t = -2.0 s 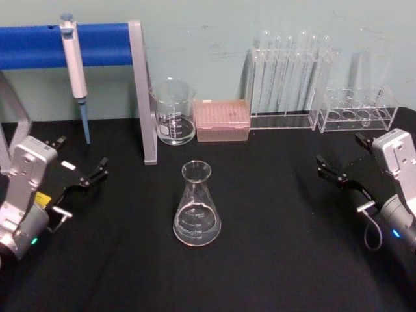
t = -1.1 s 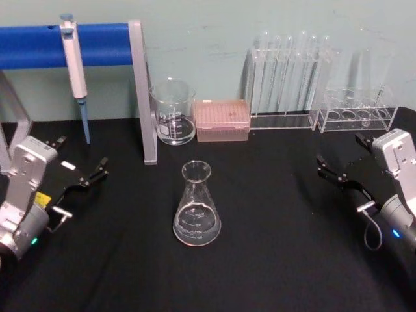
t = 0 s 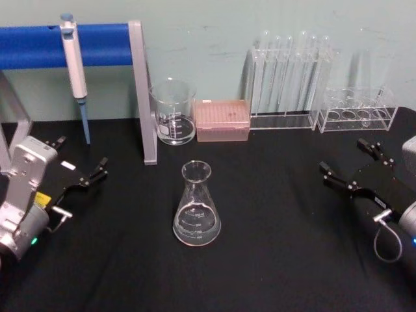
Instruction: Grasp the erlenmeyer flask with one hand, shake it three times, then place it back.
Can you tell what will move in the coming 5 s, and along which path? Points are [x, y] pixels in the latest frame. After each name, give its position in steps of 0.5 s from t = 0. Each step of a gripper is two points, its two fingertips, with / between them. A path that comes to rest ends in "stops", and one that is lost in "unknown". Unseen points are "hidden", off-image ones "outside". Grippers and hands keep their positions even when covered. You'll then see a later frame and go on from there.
robot's right gripper: [326, 167]/[362, 144] [300, 187]/[330, 158] [269, 202]/[294, 168] [247, 209]/[268, 172] [227, 209]/[245, 173] [210, 202]/[227, 165] [199, 198]/[215, 162] [189, 197]/[204, 161] [183, 196]/[198, 161] stops

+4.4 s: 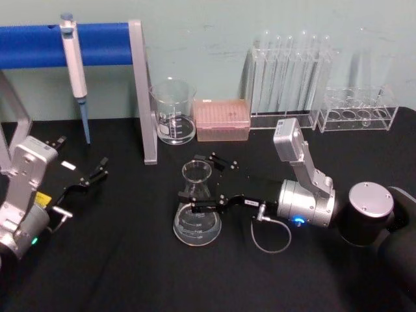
glass erlenmeyer flask: [197, 208] [197, 208] [197, 208] [197, 208] [198, 205] [198, 205] [196, 193] [208, 160] [202, 161] [195, 162] [189, 163]
robot's right gripper: [182, 195]/[198, 160] [182, 195]/[198, 160] [182, 195]/[198, 160] [184, 191]/[196, 164] [186, 185]/[194, 169] [186, 185]/[194, 169] [187, 171]/[195, 155] [201, 135]/[211, 119] [214, 117]/[226, 103] [212, 117]/[225, 103] [178, 138]/[188, 122]

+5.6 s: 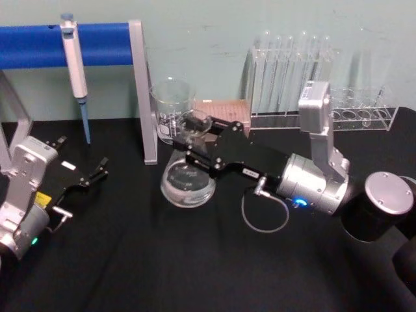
glass erlenmeyer flask: [190, 164] [250, 138] [309, 131] [278, 135] [218, 159] [202, 161] [250, 144] [302, 136] [272, 143] [226, 158] [215, 167]
robot's right gripper: [179, 138]/[190, 122] [245, 110]/[259, 97] [306, 102]/[323, 91] [272, 107]/[287, 95] [197, 134]/[208, 118] [181, 142]/[191, 125] [251, 112]/[265, 99] [306, 107]/[322, 96] [260, 116]/[274, 103] [208, 134]/[220, 119] [203, 140]/[214, 125]

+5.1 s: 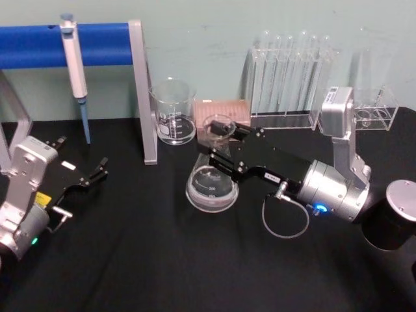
glass erlenmeyer flask: [214, 168] [216, 186] [217, 200] [216, 208] [216, 210] [215, 212] stops
robot's right gripper: [203, 143]/[214, 128] [203, 163]/[213, 148] [204, 177]/[214, 162] [203, 185]/[212, 170] [203, 187]/[212, 173] [203, 191]/[212, 177] [204, 192]/[213, 178] [204, 192]/[213, 179] [200, 200]/[216, 176] [199, 202]/[219, 172] [199, 201]/[219, 171]

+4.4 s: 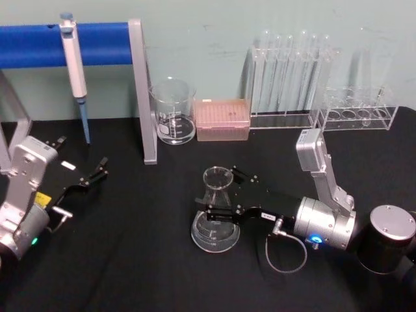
robot's right gripper: [199, 202]/[219, 172] [199, 201]/[219, 171] [204, 204]/[223, 174] [236, 207]/[257, 178] [279, 171]/[308, 149] [277, 155]/[309, 139] [274, 158]/[305, 143] stops

